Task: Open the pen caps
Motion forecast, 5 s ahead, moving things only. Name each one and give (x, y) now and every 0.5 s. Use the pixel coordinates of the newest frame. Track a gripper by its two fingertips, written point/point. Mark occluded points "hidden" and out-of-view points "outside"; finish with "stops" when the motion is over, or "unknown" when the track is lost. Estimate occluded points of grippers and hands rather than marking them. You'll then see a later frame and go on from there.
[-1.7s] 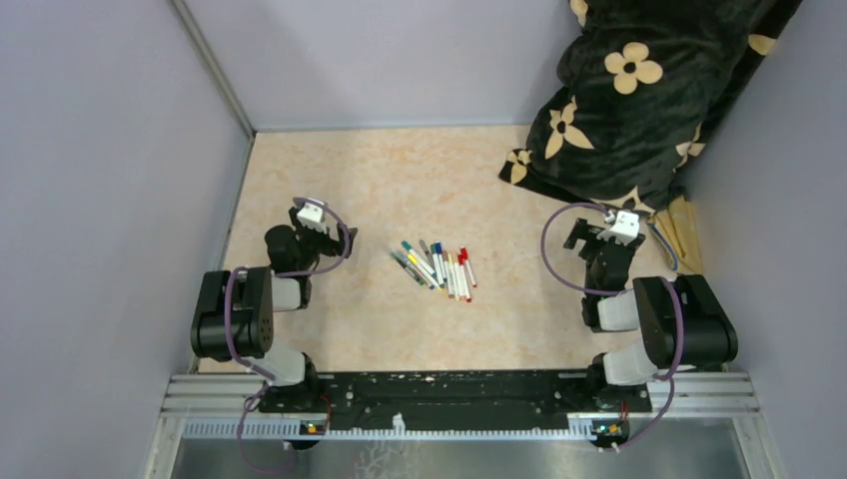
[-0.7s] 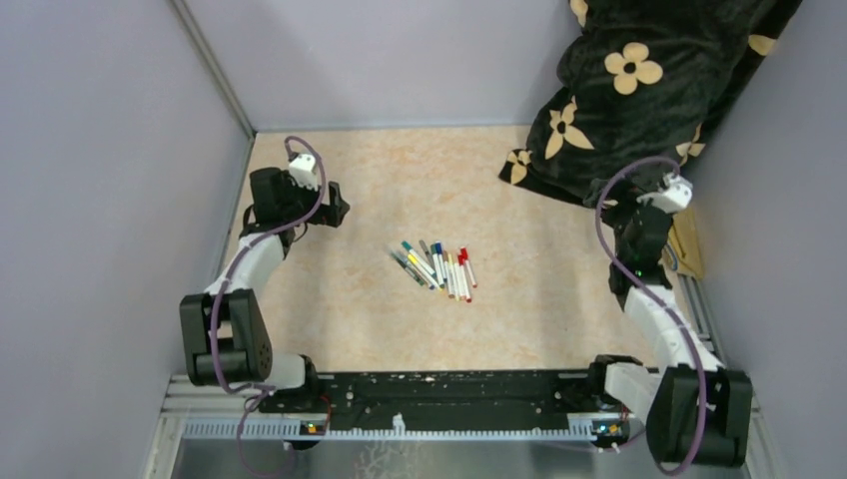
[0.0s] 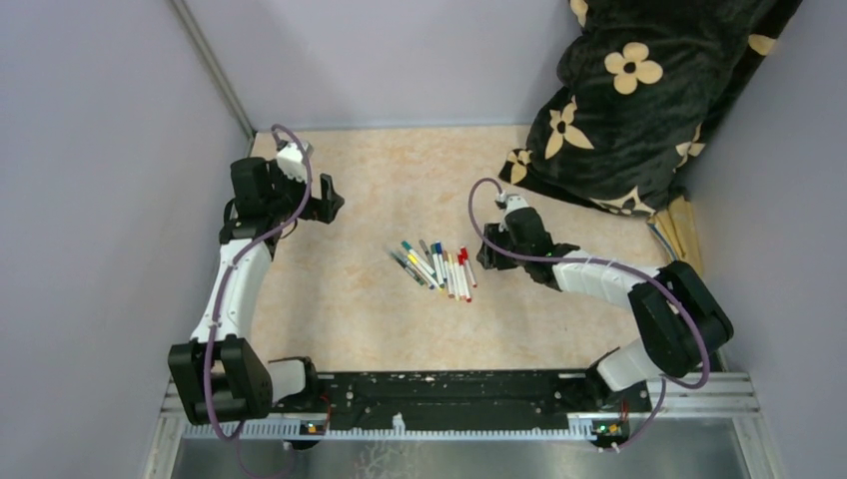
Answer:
thin white marker with red tip: (470, 270) (470, 270) (470, 270) (471, 269) (449, 275) (423, 282) (414, 286) (412, 285) (410, 281) stops
tapered red pen cap: (464, 253) (464, 253) (464, 253) (464, 251) (437, 260) (404, 271) (394, 274) hidden hidden (389, 275) (389, 273)
robot's left gripper: (309, 188)/(342, 199) (312, 195)/(344, 209) (314, 198)/(346, 214) (321, 199)/(351, 217) (358, 215)/(377, 244) (391, 246)/(394, 285) (397, 266)/(395, 295) (395, 284)/(395, 284) (397, 277)/(397, 277) (398, 259)/(394, 293) (396, 268)/(395, 276)
robot's right gripper: (477, 256)/(489, 255) (468, 270)/(475, 268) (467, 271)/(471, 269) (471, 270)/(472, 269) (449, 263)/(451, 262) (423, 285)/(424, 284) (415, 287)/(415, 286) (412, 284)/(414, 283) (407, 285)/(408, 285) (407, 284)/(407, 284) (403, 279)/(403, 279)

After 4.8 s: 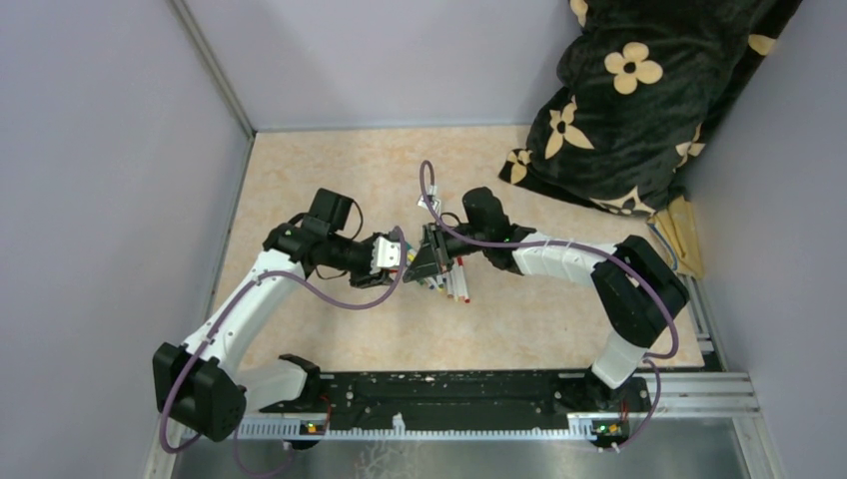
thin white marker with red tip: (409, 278) (420, 276) (430, 274) hidden hidden hidden (494, 266) hidden hidden hidden hidden
tapered red pen cap: (389, 273) hidden hidden hidden hidden hidden (361, 265) stops
robot's left gripper: (397, 267)/(396, 283) (395, 268)/(395, 270) (388, 256)/(387, 259) (371, 252)/(371, 255) (365, 254)/(366, 256) (362, 255)/(369, 268) (361, 238)/(374, 261) (353, 207)/(372, 235) (349, 211)/(368, 239) stops
robot's right gripper: (403, 280)/(403, 280) (404, 278)/(404, 277) (428, 279)/(428, 279) (466, 258)/(467, 258) (496, 255)/(496, 255) (491, 259)/(494, 259) (488, 258)/(494, 257) (470, 260)/(477, 259) (463, 276)/(466, 275) stops

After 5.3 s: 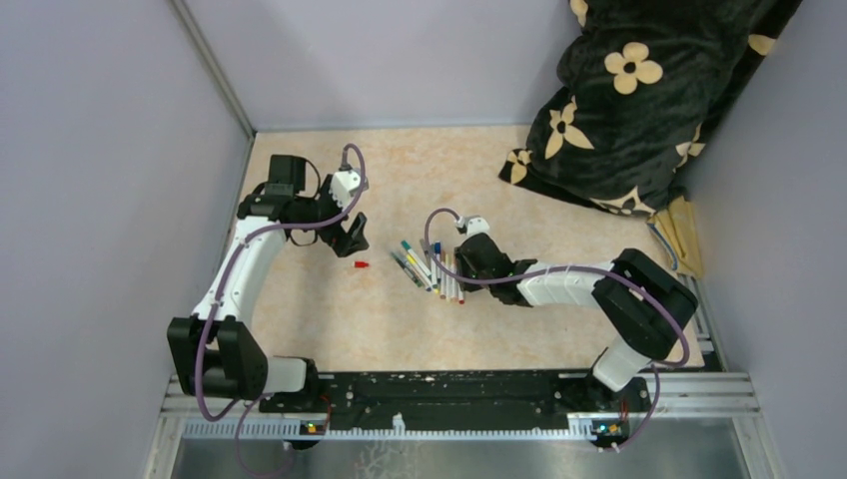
white marker with red end: (461, 283) (459, 279) (458, 274) (433, 278) (414, 282) (409, 285) (410, 287) (408, 319) stops
cylindrical red pen cap: (458, 261) (451, 257) (445, 253) (413, 261) (390, 268) (384, 273) (384, 276) (389, 339) stops
robot's left gripper: (348, 218)/(367, 245) (347, 217)/(367, 245) (348, 221)/(365, 250) (363, 235)/(372, 268) (373, 238)/(378, 273) (380, 243)/(383, 278) (384, 245)/(383, 282) (392, 264)/(388, 296) (349, 246)/(358, 276) (324, 243)/(338, 264) (321, 232)/(335, 253)
robot's right gripper: (457, 277)/(462, 276) (463, 277)/(465, 276) (454, 265)/(454, 265) (423, 258)/(423, 258) (405, 276)/(405, 276) (403, 279)/(403, 279) (403, 281)/(403, 281) (403, 278)/(403, 278) (411, 326)/(420, 308) (398, 330)/(397, 302) (406, 332)/(403, 312)

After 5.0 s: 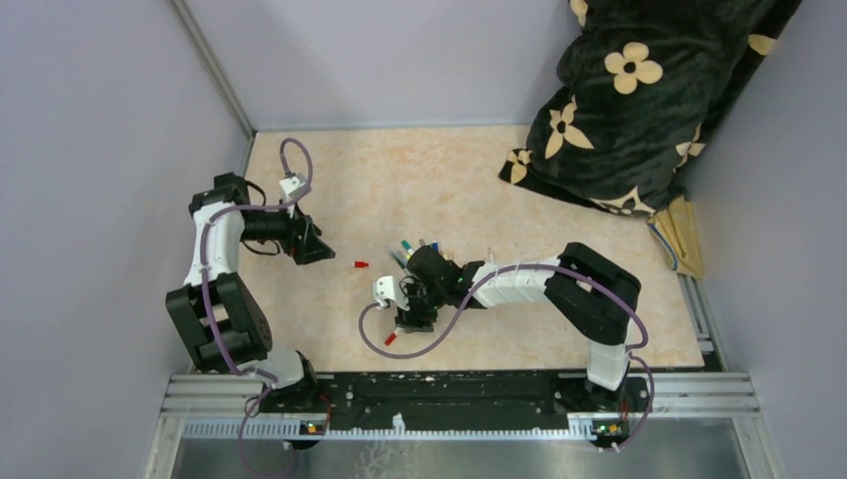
white marker with red end: (408, 319) (406, 316) (410, 314) (413, 301) (406, 295) hidden hidden (426, 287) (465, 269) hidden hidden
cylindrical red pen cap: (389, 339) (380, 317) (385, 310) (387, 291) (380, 287) hidden hidden hidden hidden hidden hidden
robot's left gripper: (321, 232)/(335, 253) (325, 235)/(336, 258) (357, 260)/(360, 294) (371, 271)/(369, 308) (383, 275)/(380, 298) (384, 288)/(384, 289) (386, 281)/(385, 285) (385, 271)/(385, 275) (366, 258)/(366, 262) (372, 276)/(373, 280) (371, 276)/(373, 285)
robot's right gripper: (405, 330)/(403, 312) (403, 318)/(403, 314) (410, 312)/(410, 312) (411, 301)/(411, 301) (404, 293)/(404, 293) (400, 292)/(402, 290) (397, 293)/(397, 292) (413, 293)/(414, 293) (450, 275)/(451, 275) (503, 258)/(504, 258) (501, 261)/(504, 261)

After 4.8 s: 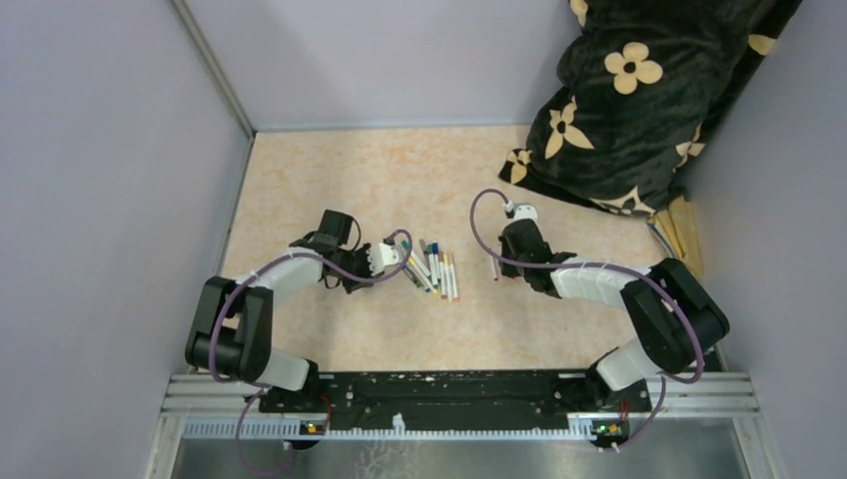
white marker with peach ends: (453, 277) (453, 277) (453, 277) (453, 277) (452, 277) (451, 277) (451, 277) (451, 277) (457, 277) (449, 271) (429, 277)
robot's left gripper: (371, 279)/(372, 284) (374, 271)/(377, 287) (366, 216)/(378, 245) (345, 212)/(363, 239) (345, 216)/(362, 243) (345, 219)/(362, 246) (345, 222)/(362, 249) (344, 223)/(361, 250) (344, 225)/(360, 253) (356, 233)/(365, 265) (392, 255)/(387, 292)
robot's right gripper: (502, 261)/(504, 261) (498, 260)/(504, 259) (488, 253)/(499, 252) (456, 273)/(463, 270) (455, 276)/(462, 274) (452, 277)/(459, 275) (450, 270)/(457, 268) (447, 278)/(454, 276) (455, 279)/(457, 278) (458, 271)/(458, 271) (420, 280)/(420, 280)

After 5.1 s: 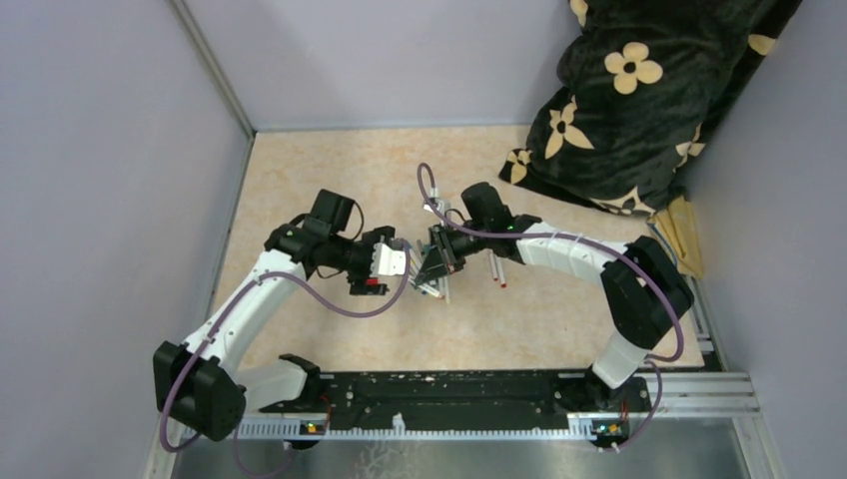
white marker with peach ends: (423, 281) (420, 281) hidden hidden (465, 267) hidden (474, 279) stops
robot's left gripper: (395, 253)/(389, 289) (392, 274)/(391, 277) (393, 270)/(392, 274) (389, 260)/(388, 264) (368, 257)/(368, 261) (368, 263)/(368, 266) (367, 282)/(368, 287) (364, 276)/(366, 290) (360, 239)/(368, 266) (343, 229)/(357, 254) (352, 233)/(364, 262)
robot's right gripper: (416, 282)/(416, 282) (411, 281)/(411, 281) (401, 289)/(402, 289) (419, 290)/(420, 290) (456, 274)/(457, 273) (467, 264)/(469, 264) (470, 273)/(478, 272) (459, 276)/(470, 274) (443, 275)/(451, 273) (444, 278)/(449, 276) (450, 274)/(450, 274)

